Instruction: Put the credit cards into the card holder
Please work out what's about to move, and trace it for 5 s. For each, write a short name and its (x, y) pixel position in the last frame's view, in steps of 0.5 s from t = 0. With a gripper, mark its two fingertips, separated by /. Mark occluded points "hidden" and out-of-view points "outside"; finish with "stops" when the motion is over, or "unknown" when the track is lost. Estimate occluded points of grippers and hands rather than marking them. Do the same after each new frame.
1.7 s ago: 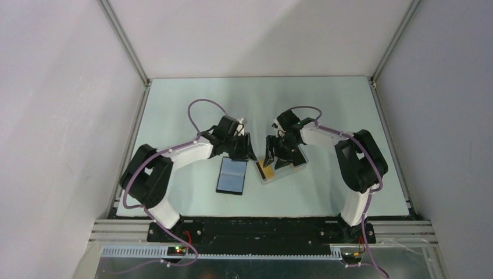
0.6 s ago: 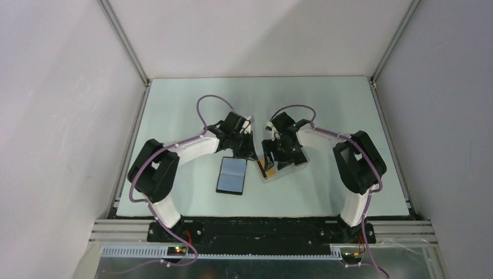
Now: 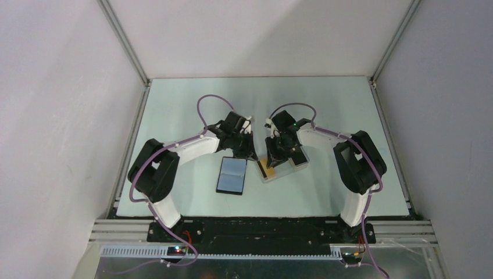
robot's right gripper: (268, 167)/(272, 167) (273, 164)/(273, 164) (273, 160)/(278, 160) (267, 167)/(276, 166) (269, 168)/(272, 167) (274, 164)/(274, 164) (279, 162)/(280, 162) (269, 159)/(274, 159) (269, 164)/(273, 165) (269, 167)/(272, 167) (267, 169)/(273, 168)

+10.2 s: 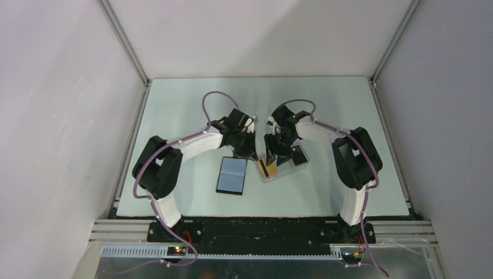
robot's right gripper: (267, 165)/(276, 165) (270, 165)/(277, 165) (272, 167)/(275, 167) (276, 166)/(276, 166) (277, 163)/(281, 163) (273, 165)/(276, 165) (273, 168)/(273, 168) (270, 166)/(270, 166) (269, 164)/(275, 164) (267, 166)/(272, 167) (265, 167)/(272, 167)

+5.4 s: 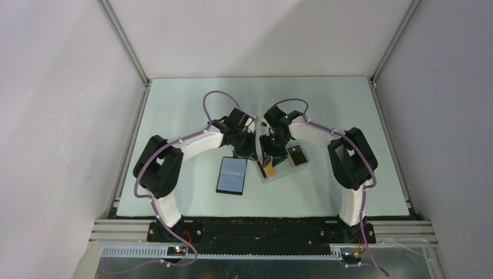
gold credit card with black stripe: (266, 169) (266, 169) (266, 169) (265, 168) (264, 167) (264, 167) (265, 167) (266, 167) (268, 164) (272, 159) (275, 158)
robot's left gripper: (257, 160)/(257, 160) (257, 160)/(257, 160) (257, 160)/(257, 160) (257, 160)/(257, 160) (257, 160)/(257, 160) (257, 160)/(257, 160) (257, 160)/(257, 160) (256, 160)/(257, 160) (250, 160)/(258, 161) (255, 147)/(265, 147) (262, 148)/(267, 147)
robot's right gripper: (264, 167)/(272, 166) (263, 168)/(272, 167) (262, 168)/(272, 167) (260, 167)/(272, 167) (262, 164)/(267, 164) (265, 164)/(266, 164) (262, 166)/(262, 166) (264, 171)/(264, 171) (270, 165)/(270, 165) (272, 162)/(272, 162) (277, 161)/(277, 161)

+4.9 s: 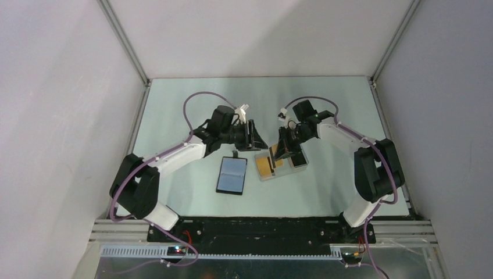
gold credit card with black stripe: (275, 157) (276, 160) (277, 163) (270, 164) (267, 164) (267, 165) (267, 166) (270, 166) stops
robot's left gripper: (262, 148)/(267, 147) (260, 149)/(266, 148) (258, 152)/(264, 151) (257, 155)/(263, 154) (256, 155)/(262, 154) (260, 156)/(265, 156) (265, 160)/(270, 160) (266, 161)/(269, 161) (265, 161)/(270, 161) (264, 161)/(269, 161) (261, 153)/(266, 153)
robot's right gripper: (274, 160)/(274, 160) (279, 164)/(279, 164) (271, 170)/(282, 167) (266, 164)/(275, 163) (264, 162)/(268, 162) (270, 159)/(277, 160) (275, 162)/(281, 163) (273, 164)/(278, 165) (273, 165)/(278, 165) (271, 165)/(282, 167) (268, 165)/(273, 166)

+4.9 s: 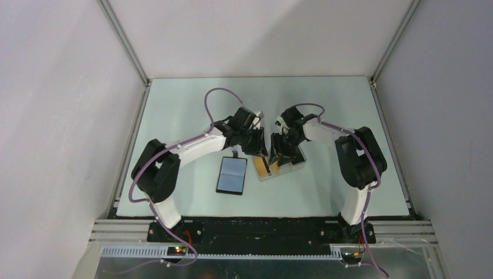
robot's left gripper: (263, 155)/(267, 155) (260, 155)/(264, 155) (259, 159)/(263, 159) (259, 163)/(260, 163) stops
robot's right gripper: (269, 164)/(277, 166) (269, 166)/(270, 166) (278, 168)/(280, 168) (269, 163)/(278, 164) (269, 165)/(278, 165) (272, 164)/(281, 165) (273, 164)/(282, 164) (269, 163)/(278, 164) (273, 162)/(277, 162) (281, 161)/(281, 161) (275, 162)/(275, 162)

